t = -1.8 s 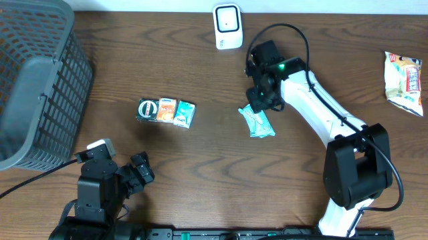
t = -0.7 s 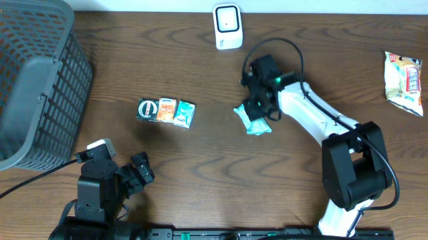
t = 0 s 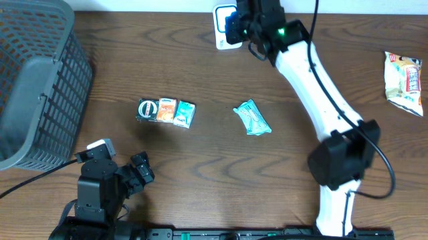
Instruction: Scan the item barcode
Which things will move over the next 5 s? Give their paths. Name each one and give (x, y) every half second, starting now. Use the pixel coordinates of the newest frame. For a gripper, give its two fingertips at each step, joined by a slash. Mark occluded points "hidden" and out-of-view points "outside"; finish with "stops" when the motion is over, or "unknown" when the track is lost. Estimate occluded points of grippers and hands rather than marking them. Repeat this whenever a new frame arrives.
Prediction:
teal wrapped packet: (252, 117) (252, 117) (252, 117) (252, 118) (245, 102) (225, 44) (226, 30) (226, 16) (312, 22) (372, 81) (373, 80)
robot's right gripper: (229, 21)/(229, 21) (242, 89)/(258, 83) (242, 113)/(258, 107) (246, 121)/(256, 117) (250, 114)/(250, 114) (223, 35)/(223, 35) (230, 16)/(230, 16) (228, 13)/(229, 13) (317, 20)/(317, 20) (379, 60)/(402, 65) (336, 57)/(356, 69)

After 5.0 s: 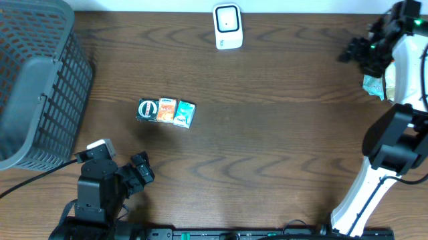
teal tissue pack: (184, 114) (184, 114) (184, 114) (184, 114) (184, 114) (184, 114) (187, 116) (205, 117) (216, 117) stops
robot's right gripper: (336, 57)/(356, 69) (258, 66)/(279, 71) (222, 84)/(249, 79) (209, 90)/(237, 82) (201, 89)/(222, 83) (185, 99)/(199, 98) (182, 114)/(195, 113) (206, 120)/(219, 119) (215, 107)/(231, 104) (211, 121)/(225, 119) (217, 121)/(233, 119)

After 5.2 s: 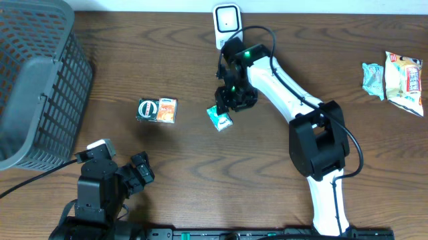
teal tissue pack: (219, 118) (219, 118) (219, 118) (227, 104) (238, 84) (237, 77) (236, 56) (238, 57) (239, 64) (238, 67) (228, 81)
robot's right gripper: (218, 113)/(233, 110) (215, 116)/(226, 113) (217, 120)/(222, 118) (224, 118)/(224, 118) (239, 84)/(239, 84) (238, 78)/(238, 78) (236, 53)/(236, 53) (239, 61)/(239, 61) (240, 65)/(240, 65) (240, 65)/(240, 65) (227, 81)/(227, 81)

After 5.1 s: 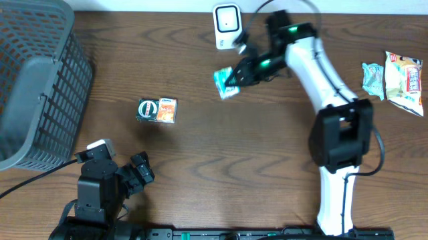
teal tissue pack: (227, 83) (237, 75) hidden hidden hidden (234, 26) (311, 40) (387, 73) (388, 75) stops
robot's right gripper: (228, 86)/(228, 86) (245, 50)/(245, 50) outside (226, 13)/(226, 12) (241, 13)/(241, 13) (239, 10)/(239, 10) (345, 27)/(345, 27) (385, 59)/(414, 67) (314, 26)/(336, 36) (190, 76)/(205, 77) (165, 103)/(181, 106)

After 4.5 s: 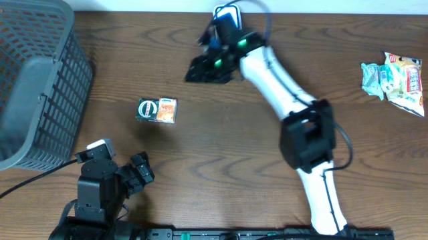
orange tissue pack: (167, 110) (165, 111) (164, 111) (180, 111) (225, 85) (265, 80) (268, 94) (265, 100) (263, 100) (269, 102) (274, 103)
robot's right gripper: (185, 79)/(201, 80) (165, 105)/(181, 108) (161, 112)/(170, 114) (182, 112)/(182, 112) (228, 86)/(228, 86) (267, 82)/(267, 82) (267, 94)/(270, 94) (263, 100)/(275, 97) (260, 101)/(270, 100) (262, 105)/(267, 104) (273, 93)/(289, 89)

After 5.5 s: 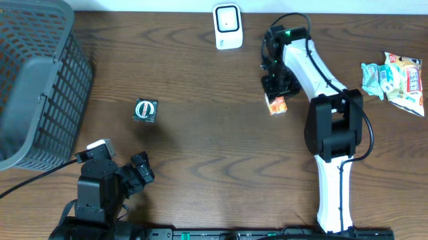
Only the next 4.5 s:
orange tissue pack: (276, 103) (275, 103) (276, 103) (275, 103) (272, 103) (256, 93) (247, 82) (248, 76) (248, 71) (245, 72)
robot's right gripper: (272, 101)/(285, 98) (272, 102)/(284, 101) (272, 97)/(285, 95) (271, 104)/(282, 102) (276, 103)/(276, 103) (254, 94)/(254, 94) (246, 84)/(246, 84) (248, 75)/(248, 75) (248, 72)/(248, 72) (244, 73)/(244, 73)

